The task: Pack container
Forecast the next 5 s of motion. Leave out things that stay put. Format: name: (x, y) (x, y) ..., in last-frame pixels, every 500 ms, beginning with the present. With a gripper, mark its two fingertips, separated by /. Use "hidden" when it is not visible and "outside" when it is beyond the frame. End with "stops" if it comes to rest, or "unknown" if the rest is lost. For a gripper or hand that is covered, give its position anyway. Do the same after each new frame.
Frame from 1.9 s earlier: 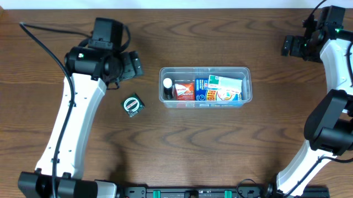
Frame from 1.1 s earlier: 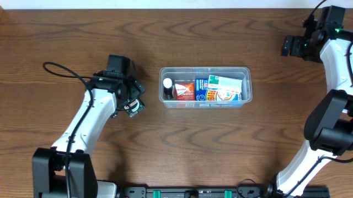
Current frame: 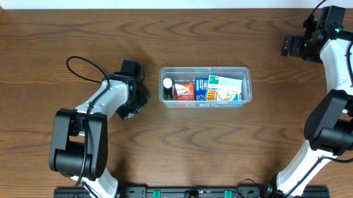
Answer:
small dark green box with round white label: (132, 106) (128, 100) (125, 87) hidden hidden hidden hidden hidden hidden hidden (195, 84)
robot's left gripper: (125, 113)/(138, 104) (121, 108)/(136, 101) (130, 78)/(147, 73) (174, 68)/(192, 66) (189, 81)/(206, 82) (188, 88)/(204, 88) (186, 84)/(202, 85) (186, 83)/(202, 84) (186, 85)/(201, 86) (184, 86)/(206, 87) (175, 63)/(200, 60)

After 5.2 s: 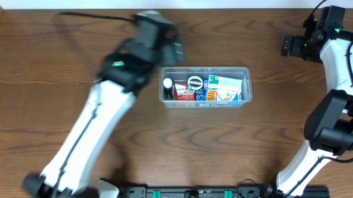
robot's left gripper: (136, 49)/(166, 41) (76, 64)/(106, 48) (76, 63)/(106, 46) stops
robot's right gripper: (283, 49)/(309, 54) (283, 49)/(309, 54) (275, 32)/(298, 36) (301, 58)/(345, 51) (306, 173)/outside outside outside outside outside outside (286, 157)/(333, 145)

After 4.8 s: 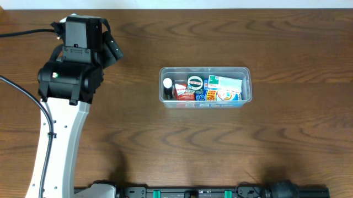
robot's left gripper: (76, 60)/(106, 44) (76, 60)/(106, 44) (76, 60)/(106, 44) (76, 60)/(106, 44) (76, 60)/(106, 44) (76, 60)/(106, 44) (76, 60)/(106, 43) (75, 49)/(105, 31) (72, 51)/(108, 37) (62, 112)/(94, 100) (58, 122)/(90, 109)
robot's right gripper: (304, 193)/outside (270, 127)/(308, 117) (257, 109)/(288, 104) (254, 107)/(282, 103) (246, 111)/(273, 105) (253, 110)/(281, 111) (253, 110)/(281, 111) (256, 110)/(284, 111) stops

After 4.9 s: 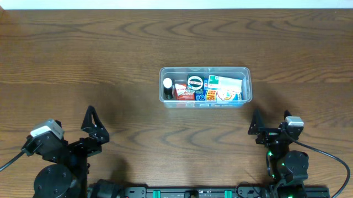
robot's left gripper: (59, 121)/(91, 107) (55, 140)/(83, 128) (73, 120)/(97, 109) (102, 109)/(124, 105) (107, 114)/(129, 108) (101, 115)/(125, 109) (95, 114)/(124, 110) (94, 114)/(123, 110) (86, 116)/(115, 109) (96, 113)/(124, 110) (97, 113)/(125, 111)

